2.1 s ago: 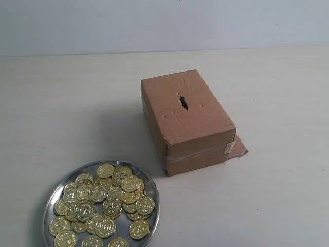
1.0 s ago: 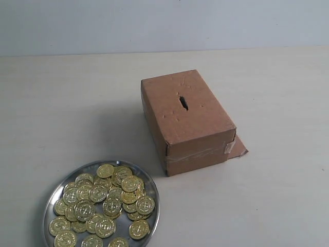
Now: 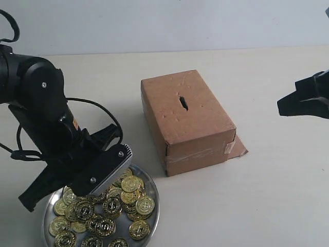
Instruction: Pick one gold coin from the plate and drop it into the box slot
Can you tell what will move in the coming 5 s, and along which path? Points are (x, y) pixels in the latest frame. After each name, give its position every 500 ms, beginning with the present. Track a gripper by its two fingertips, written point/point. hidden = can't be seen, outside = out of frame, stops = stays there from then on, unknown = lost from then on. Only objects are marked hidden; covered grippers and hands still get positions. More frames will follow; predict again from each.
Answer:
robot's left gripper: (96, 192)/(95, 192) (103, 195)/(80, 208) (101, 199)/(67, 217) (100, 204)/(69, 219) (103, 207)/(73, 221) (103, 207)/(73, 222) (102, 206)/(72, 221) (99, 209)/(69, 224) (100, 208)/(70, 223) (97, 210)/(73, 222) (104, 157)/(85, 179)
robot's right gripper: (278, 109)/(278, 109) (278, 109)/(278, 109) (277, 109)/(278, 109) (277, 110)/(277, 110) (277, 110)/(277, 110) (277, 110)/(277, 110) (277, 110)/(277, 110) (277, 110)/(277, 110) (277, 110)/(277, 110) (277, 110)/(277, 110) (243, 116)/(244, 116)

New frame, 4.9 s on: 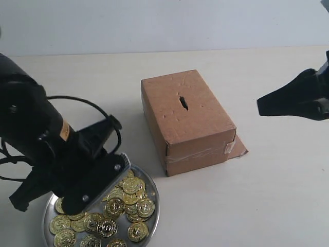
gold coin: hidden hidden hidden (88, 167) (90, 143) (88, 143) (92, 145) (94, 150) (96, 159) (97, 166) (97, 166)
robot's left gripper: (104, 177)/(82, 194) (102, 155)/(87, 180) (109, 155)/(98, 181) (101, 155)/(91, 182) (101, 127)/(99, 154) (97, 130)/(94, 158) (102, 131)/(100, 159) (101, 130)/(99, 158) (92, 117)/(92, 161) (28, 112)/(28, 113) outside
robot's right gripper: (261, 108)/(261, 108) (221, 128)/(222, 128) (145, 164)/(145, 164) (105, 164)/(124, 164) (94, 158)/(113, 159) (86, 148)/(106, 149) (90, 142)/(104, 144) (96, 141)/(97, 141) (147, 110)/(148, 110) (191, 89)/(191, 89) (188, 99)/(188, 99)

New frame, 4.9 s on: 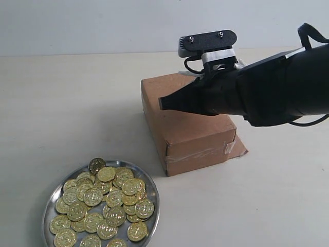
robot's left gripper: outside outside outside outside (6, 106)/(6, 106) (7, 143)/(7, 143) (8, 143)/(8, 143) outside outside stops
robot's right gripper: (190, 99)/(190, 99) (180, 100)/(180, 99) (178, 100)/(181, 99) (190, 63)/(194, 63) outside outside outside outside outside stops

